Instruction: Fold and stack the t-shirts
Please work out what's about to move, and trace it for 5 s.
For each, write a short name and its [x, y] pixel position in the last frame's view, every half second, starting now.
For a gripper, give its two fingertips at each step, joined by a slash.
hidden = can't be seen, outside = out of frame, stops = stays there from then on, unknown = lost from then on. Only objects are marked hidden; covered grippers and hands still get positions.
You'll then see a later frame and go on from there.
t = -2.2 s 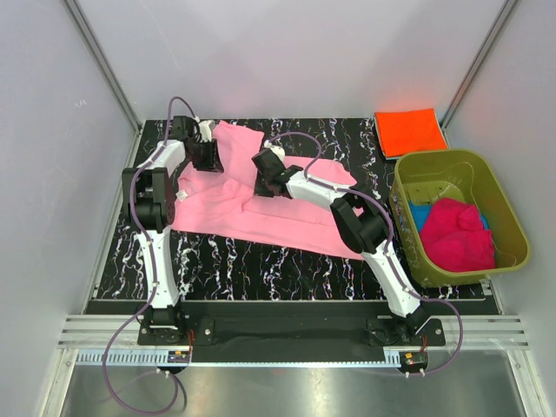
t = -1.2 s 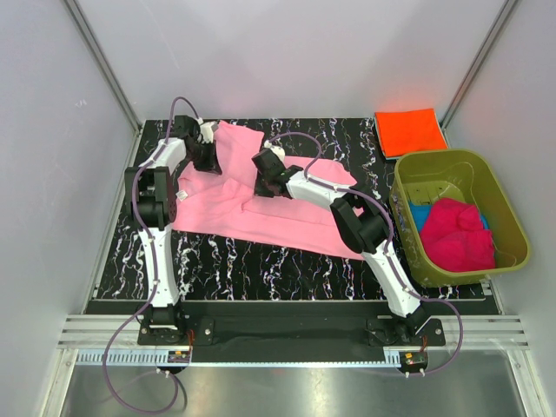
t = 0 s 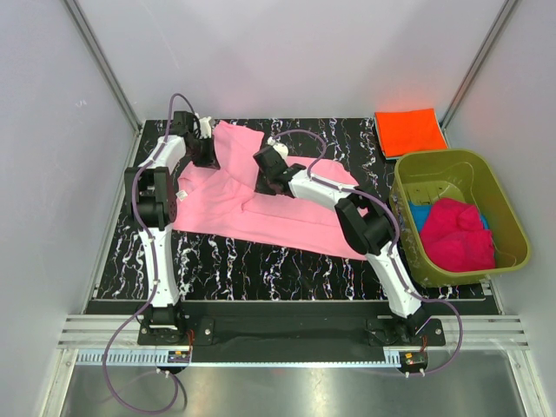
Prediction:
robot's left gripper: [219, 167]/[219, 167] [218, 167]/[218, 167] [217, 167]/[217, 167] [217, 165]/[217, 165] [218, 161]/[218, 161] [215, 160]/[220, 159] [197, 173]/[202, 171] [178, 214]/[184, 211] [167, 219]/[172, 216] [157, 201]/[165, 197] [205, 205]/[211, 201]
robot's right gripper: [258, 190]/[262, 190] [255, 192]/[259, 192] [256, 192]/[256, 192] [259, 192]/[259, 192] [260, 192]/[260, 192] [263, 192]/[267, 193] [273, 206]/[273, 206] [284, 228]/[284, 228] [290, 232]/[290, 232] [295, 233]/[295, 233] [300, 226]/[300, 226]

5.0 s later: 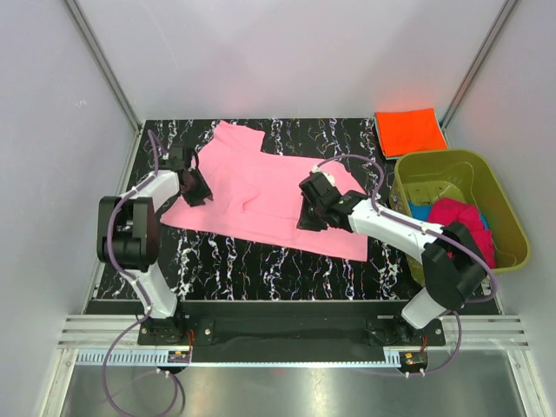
pink t-shirt: [267, 195] [247, 202] [244, 208] stops
robot's left gripper: [205, 202]/[211, 198] [179, 223]/[185, 219] [168, 215]/[177, 208] [189, 196]/[197, 190] [192, 207]/[200, 200] stops
robot's right gripper: [299, 226]/[299, 226] [307, 220]/[309, 221] [320, 184]/[332, 187] [326, 174]/[332, 175] [323, 180]/[332, 181] [324, 182]/[326, 182] [328, 181]/[328, 181] [326, 175]/[330, 176] [321, 182]/[321, 182] [317, 186]/[320, 185] [319, 169]/[325, 169]

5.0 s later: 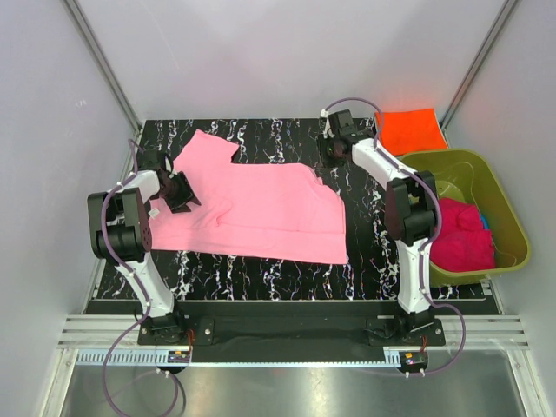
robot's left gripper: [190, 210]/[200, 203] [190, 210]/[200, 203] [191, 210]/[200, 203] [191, 210]/[200, 203] [191, 210]/[200, 203] [191, 210]/[200, 203] [191, 210]/[200, 203] [190, 210]/[200, 203] [190, 210]/[200, 203] [182, 202]/[195, 193] [159, 154]/[171, 147]
robot's right gripper: [319, 168]/[325, 167] [316, 177]/[322, 176] [317, 180]/[321, 179] [321, 177]/[325, 177] [319, 180]/[323, 180] [320, 179]/[320, 179] [328, 172]/[328, 172] [336, 169]/[336, 169] [346, 163]/[346, 163] [344, 162]/[344, 162] [338, 172]/[338, 172]

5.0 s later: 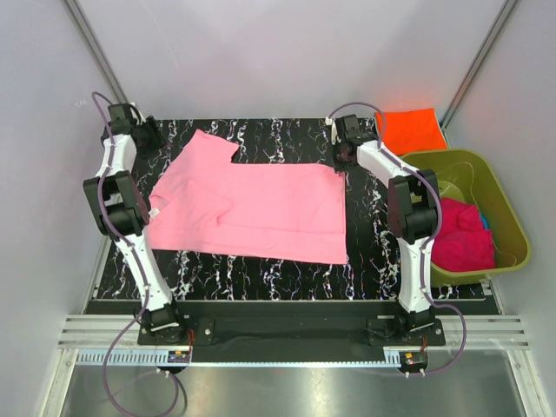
pink t-shirt: [246, 207] [246, 207] [246, 207] [246, 207] [246, 207] [245, 208] [244, 214] [242, 219] stops
robot's left gripper: [159, 152]/[171, 145] [167, 161]/[174, 155] [176, 159]/[176, 159] [177, 157]/[177, 157] [171, 155]/[171, 155] [167, 163]/[167, 163] [161, 176]/[161, 176] [153, 181]/[153, 181] [154, 194]/[154, 194] [151, 194]/[151, 194] [149, 209]/[153, 205]
robot's right gripper: [338, 171]/[338, 171] [337, 170]/[337, 170] [341, 166]/[341, 166] [342, 160]/[342, 160] [344, 167]/[344, 167] [346, 169]/[346, 169] [347, 189]/[347, 189] [351, 197]/[351, 197] [347, 210]/[347, 210] [349, 212]/[349, 212] [347, 222]/[351, 222]

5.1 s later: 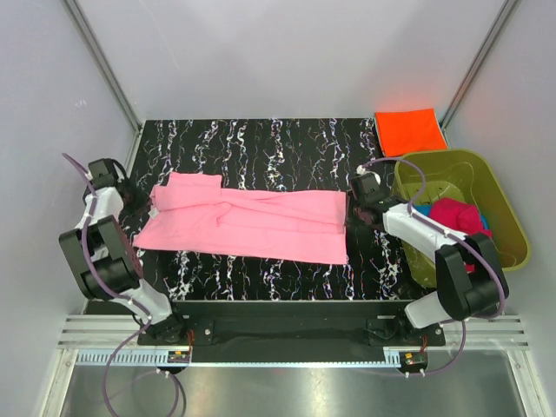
robot's left gripper: [146, 208]/[151, 203] [187, 187]/[194, 182] [175, 183]/[185, 176] [169, 177]/[176, 171] [174, 173]/[178, 171] [177, 173]/[177, 173] [173, 169]/[173, 169] [166, 186]/[166, 186] [156, 193]/[156, 193] [149, 195]/[149, 195] [149, 218]/[149, 218]
robot's right gripper: [346, 223]/[351, 223] [307, 197]/[311, 197] [277, 197]/[281, 196] [276, 193]/[280, 193] [275, 190]/[279, 189] [275, 188]/[280, 188] [286, 196]/[291, 195] [316, 210]/[321, 210] [329, 216]/[334, 217] [333, 218]/[337, 218] [335, 218]/[338, 218]

